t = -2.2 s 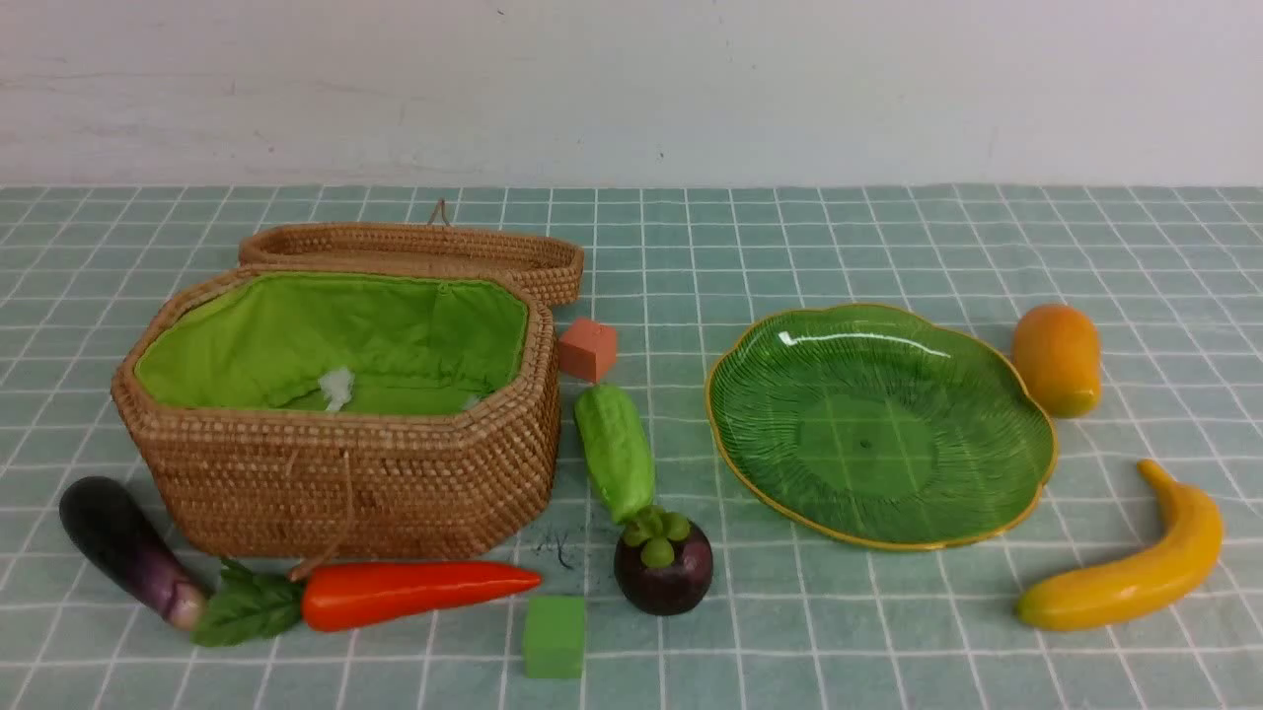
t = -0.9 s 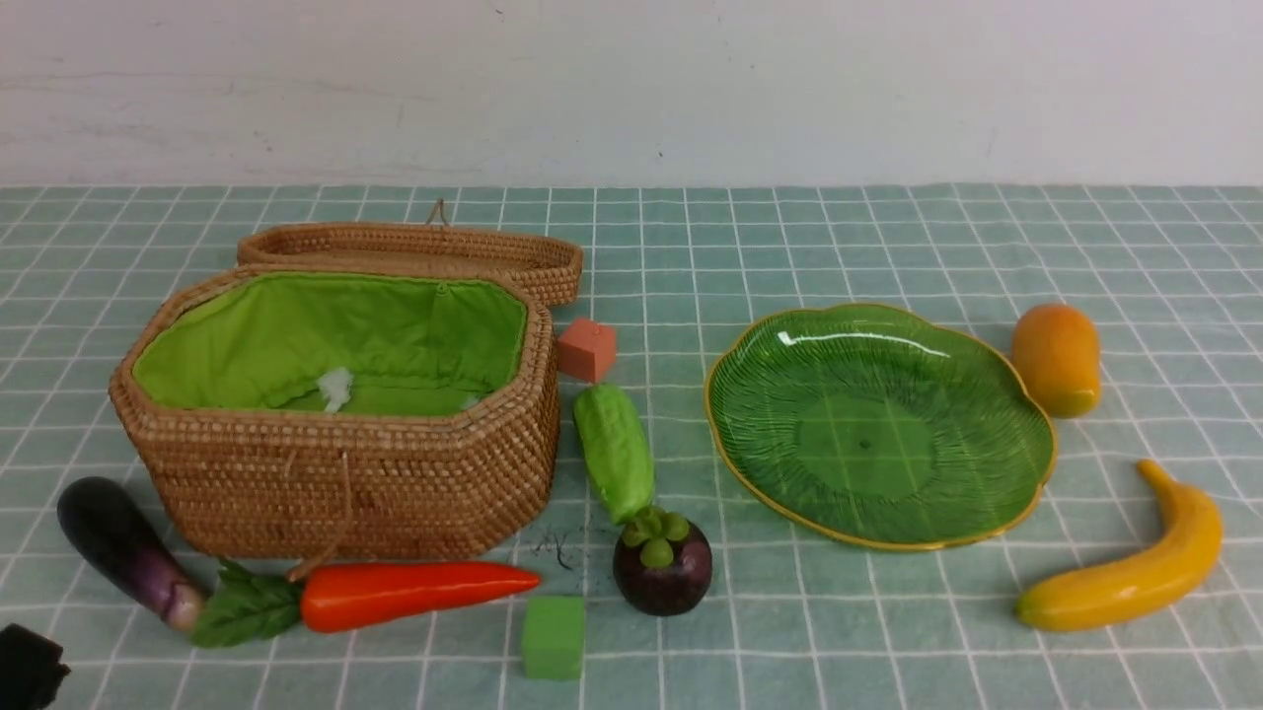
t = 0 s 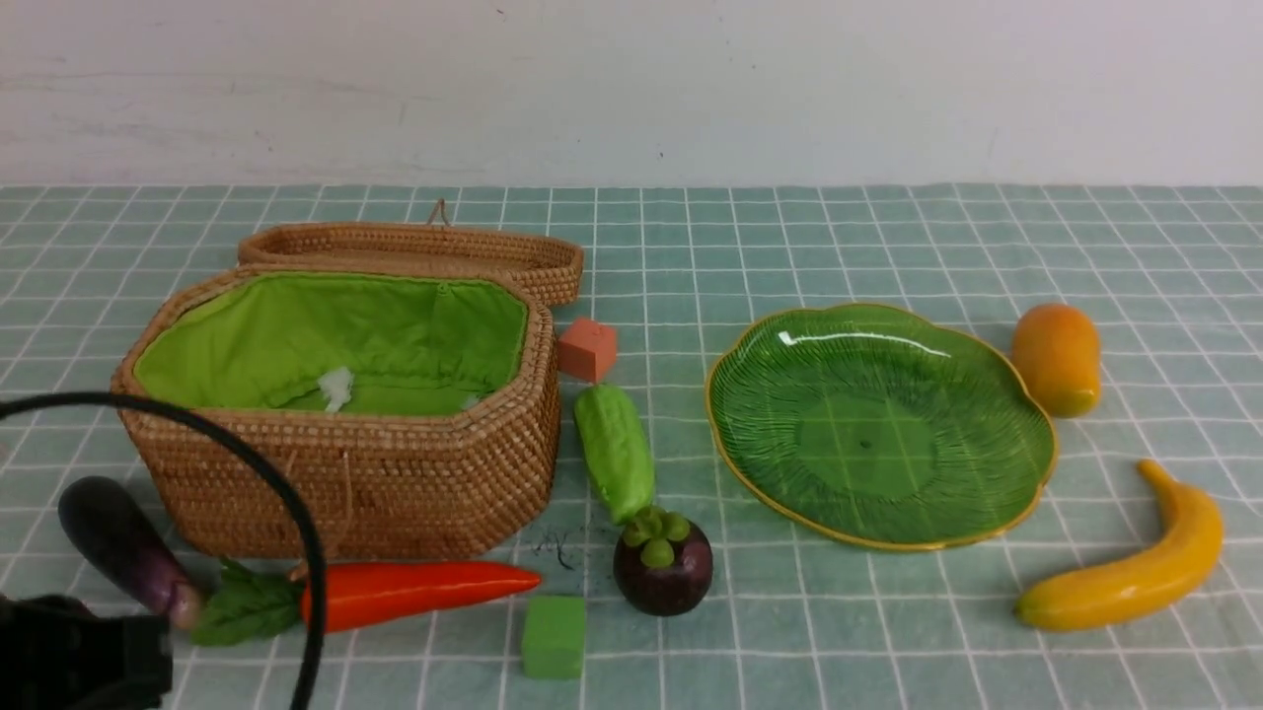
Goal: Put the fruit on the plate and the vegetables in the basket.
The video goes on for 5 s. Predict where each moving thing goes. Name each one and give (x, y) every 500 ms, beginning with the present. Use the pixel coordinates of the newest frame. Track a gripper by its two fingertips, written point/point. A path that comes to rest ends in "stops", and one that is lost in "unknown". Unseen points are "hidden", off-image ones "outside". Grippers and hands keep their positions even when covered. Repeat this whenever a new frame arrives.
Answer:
purple eggplant: (130, 550) (130, 550) (130, 550) (130, 550) (123, 553) (89, 556) (133, 282) (275, 286) (358, 386) (371, 406) (371, 406)
robot's left gripper: (153, 676)/(153, 676) outside (42, 552)/(47, 545) (38, 540)/(94, 473) (53, 554)/(110, 491) (52, 549)/(100, 501) (90, 140)/(168, 162) (389, 229)/(403, 293) (363, 240)/(399, 339) (490, 590)/(490, 590) (362, 586)/(391, 665)

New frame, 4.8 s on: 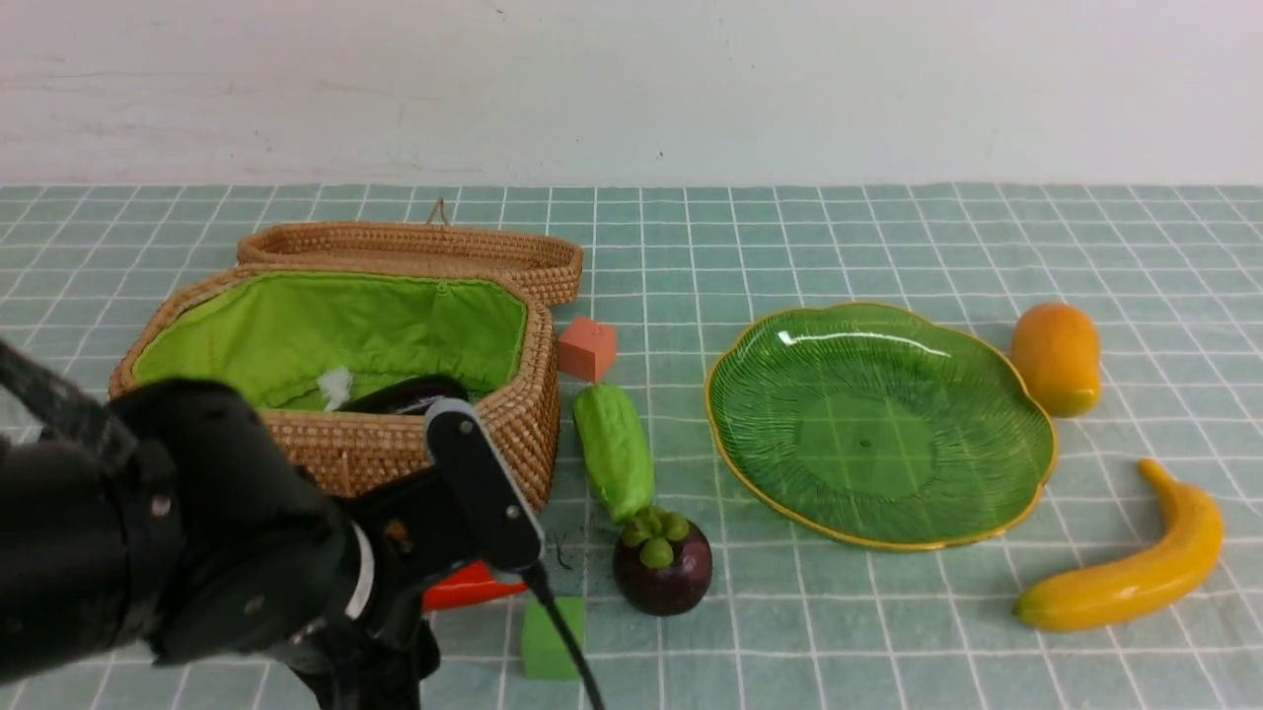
orange carrot with green leaves: (367, 596) (367, 596) (375, 613) (353, 461) (332, 310) (282, 310) hidden hidden hidden hidden hidden
dark purple mangosteen: (663, 562) (663, 562) (663, 562) (663, 562) (663, 562) (663, 562) (663, 562) (664, 563) (668, 565) (750, 505) (846, 455)
robot's left gripper: (379, 615)/(401, 665) (358, 556)/(382, 634) (395, 585)/(401, 655) (394, 604)/(399, 664) (317, 277)/(340, 344) (317, 266)/(338, 338) (472, 407)/(507, 430) (664, 509)/(711, 533) (641, 513)/(710, 581) (646, 529)/(714, 587) (844, 382)/(926, 419)

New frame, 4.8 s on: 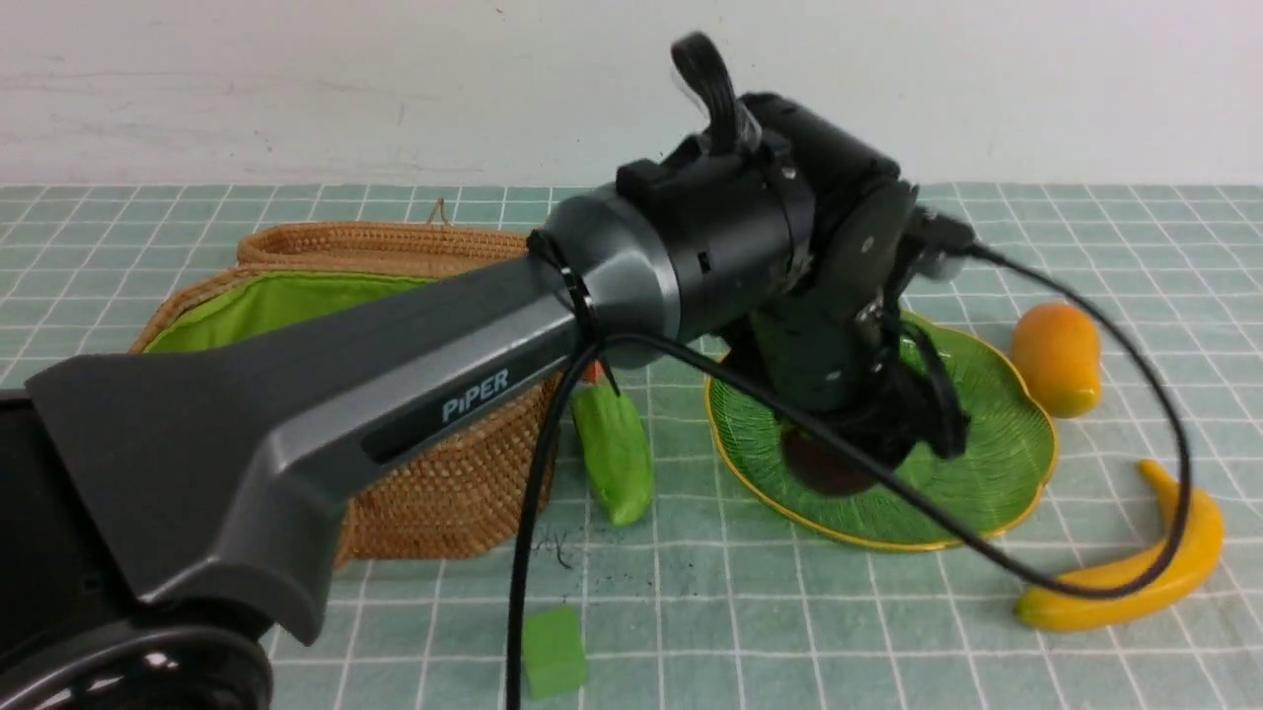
dark purple mangosteen: (831, 444) (868, 471) (874, 465) (878, 460) (886, 473) stops
green cucumber: (616, 452) (616, 452) (616, 452) (616, 452) (610, 452) (631, 414) (513, 191) (406, 329) (361, 386) stops
robot's left gripper: (799, 400)/(882, 445) (822, 422)/(912, 466) (730, 346)/(804, 373) (615, 414)/(692, 453) (573, 447)/(647, 480) (606, 435)/(661, 458) (408, 199)/(451, 266) (291, 290)/(308, 357) (345, 229)/(382, 250) (356, 499)/(356, 499) (256, 704)/(256, 704)
robot's right gripper: outside outside outside outside outside outside outside outside outside (1248, 488)/outside (1170, 514)/(1248, 553)

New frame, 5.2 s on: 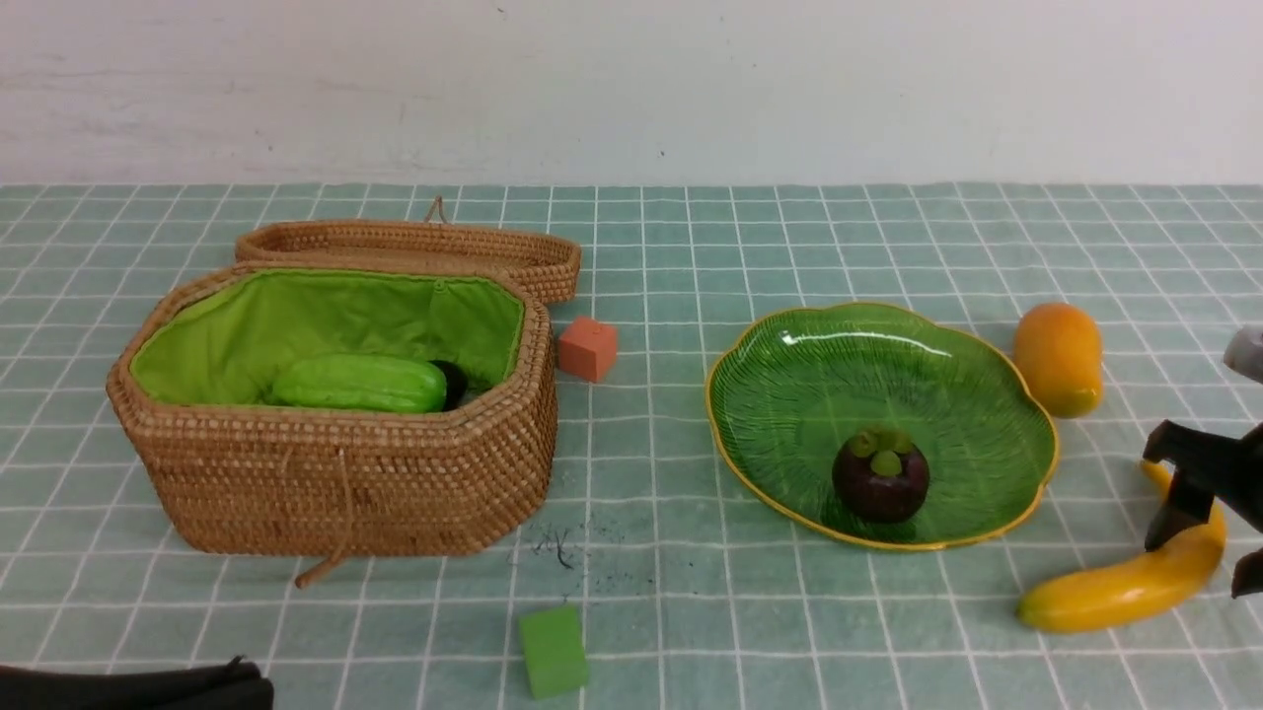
yellow banana: (1147, 566) (1186, 568) (987, 373) (928, 406) (916, 412) (916, 412) (917, 412) (926, 411) stops
orange mango: (1058, 359) (1058, 359) (1058, 359) (1058, 359) (1020, 335) (972, 304) (918, 297) (842, 379) (818, 416) (826, 421) (828, 425)
robot's left gripper: (258, 697)/(258, 697) (260, 687)/(260, 687) (270, 613)/(270, 613) (270, 613)/(270, 613) (270, 592)/(270, 592) (270, 592)/(270, 592) (244, 631)/(245, 632) (220, 625)/(222, 628) (195, 691)/(197, 694) (196, 705)/outside outside
robot's right gripper: (1144, 535)/(1226, 576) (1151, 541)/(1205, 561) (952, 347)/(993, 345) (945, 331)/(1027, 326) (1028, 319)/(1102, 339) (1016, 343)/(1080, 358) (782, 322)/(844, 325) (793, 323)/(874, 320) (1179, 321)/(1179, 321) outside outside

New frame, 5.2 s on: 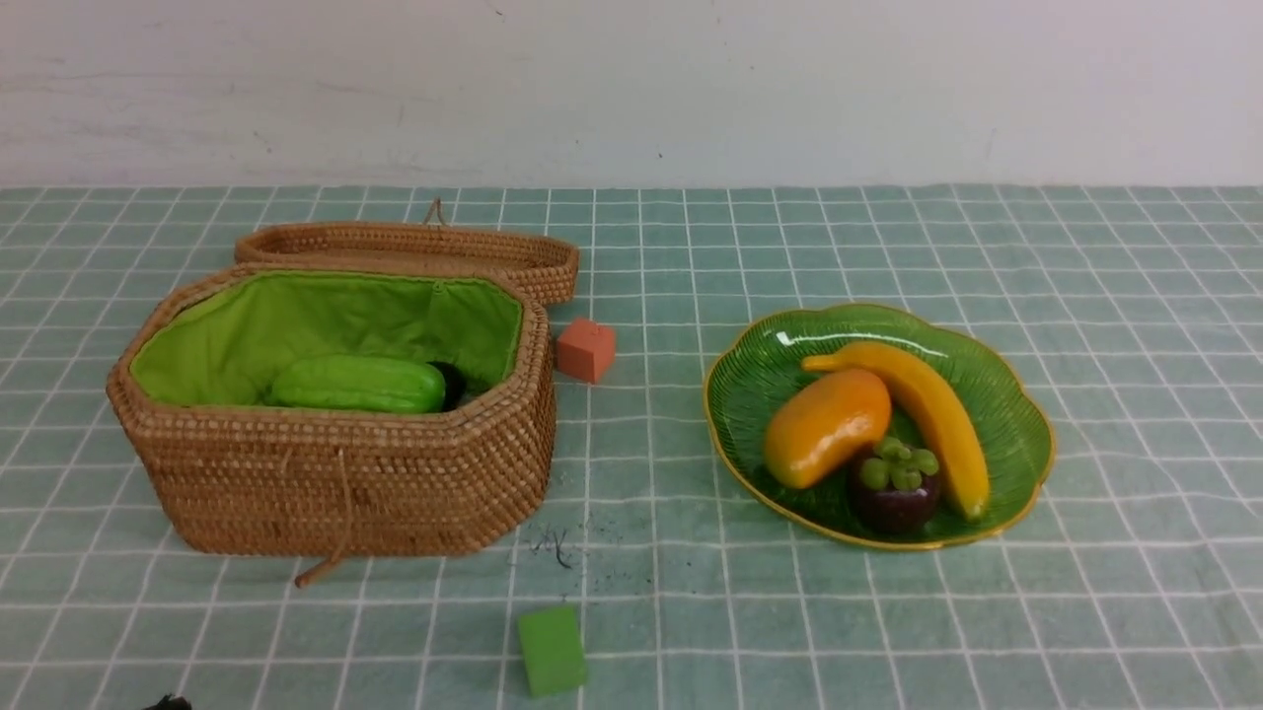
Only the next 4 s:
robot's left gripper: outside outside outside outside (136, 693)/(149, 703) outside stops

